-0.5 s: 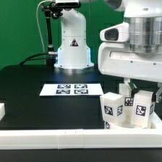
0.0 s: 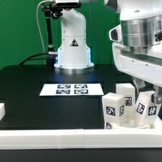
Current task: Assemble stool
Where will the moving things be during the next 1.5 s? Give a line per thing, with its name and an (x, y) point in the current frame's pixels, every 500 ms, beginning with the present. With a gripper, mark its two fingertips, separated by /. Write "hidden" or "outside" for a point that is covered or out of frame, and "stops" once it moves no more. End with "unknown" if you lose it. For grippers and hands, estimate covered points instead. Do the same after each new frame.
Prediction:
white stool leg: (114, 109) (115, 110) (116, 109) (117, 108)
white stool leg: (126, 101) (124, 100) (123, 97) (123, 95)
round white stool seat: (128, 126) (128, 125) (128, 122) (127, 120)
gripper: (145, 97)/(156, 101) (147, 96)/(153, 102) (152, 96)/(154, 103) (153, 95)/(152, 102)

